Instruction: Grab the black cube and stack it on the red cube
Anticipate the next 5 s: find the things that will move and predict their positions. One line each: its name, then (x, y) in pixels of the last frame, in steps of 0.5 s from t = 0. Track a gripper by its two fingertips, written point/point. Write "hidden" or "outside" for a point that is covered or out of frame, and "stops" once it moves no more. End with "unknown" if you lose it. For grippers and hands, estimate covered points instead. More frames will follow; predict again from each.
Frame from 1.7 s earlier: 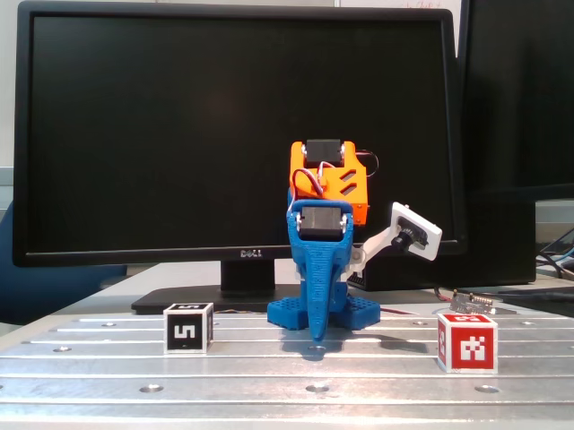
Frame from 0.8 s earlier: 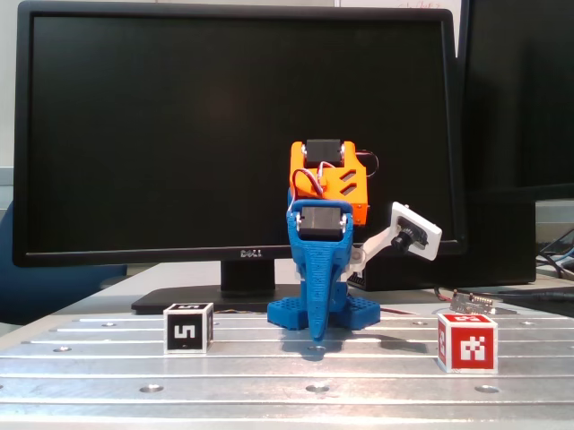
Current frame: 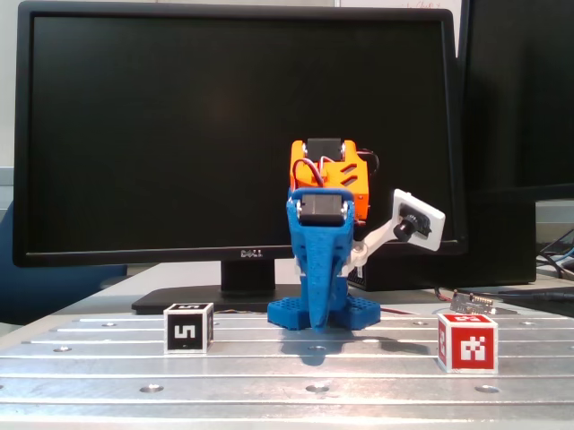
blue robot gripper: (317, 328)/(317, 331) (263, 290)/(262, 292) (208, 252)/(207, 254) (185, 262)/(188, 262) (170, 284)/(178, 281) (174, 288)/(183, 285) (172, 288)/(195, 286) (162, 288)/(215, 286) (159, 299)/(228, 295) (161, 315)/(233, 311) (162, 327)/(234, 324)

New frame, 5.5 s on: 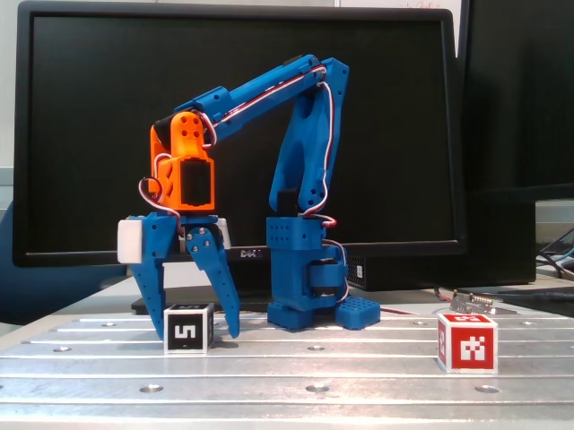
black cube: (188, 328) (187, 328) (187, 328) (187, 328) (186, 328) (185, 319) (198, 283) (284, 275) (383, 272) (448, 265) (457, 265)
blue robot gripper: (163, 340)/(235, 337) (163, 340)/(225, 340) (163, 340)/(214, 342) (163, 340)/(219, 341) (162, 340)/(213, 342) (161, 331)/(213, 334) (173, 295)/(228, 300) (257, 290)/(315, 296) (357, 286)/(416, 292) (429, 278)/(479, 287) (446, 278)/(468, 287)

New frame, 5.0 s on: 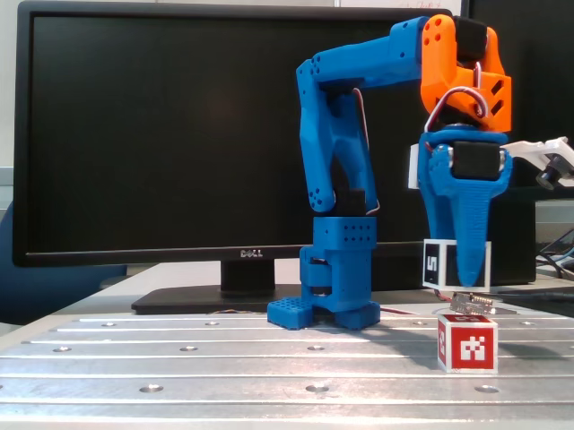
black cube: (457, 265) (459, 277) (468, 281) (465, 294) stops
blue robot gripper: (446, 278)/(468, 287) (450, 289)/(467, 298) (458, 295)/(477, 304) (456, 306)/(472, 317) (456, 309)/(472, 320) (454, 308)/(475, 318) (451, 266)/(481, 270) (407, 236)/(434, 240) (346, 242)/(365, 248) (304, 256)/(316, 261) (306, 272)/(315, 277)

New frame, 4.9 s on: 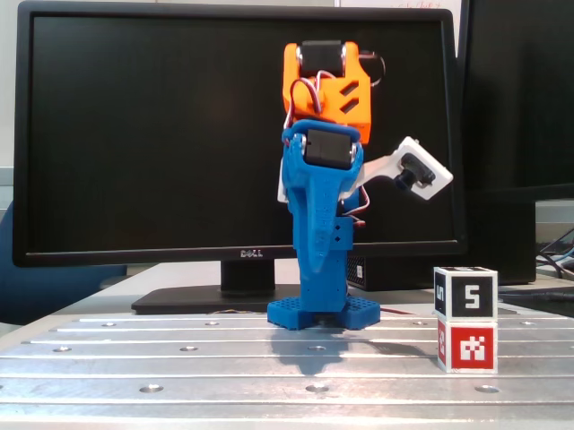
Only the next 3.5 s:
blue robot gripper: (306, 268)/(316, 273) (308, 289)/(313, 294) (309, 310)/(310, 314) (312, 328)/(313, 332) (312, 336)/(312, 339) stops

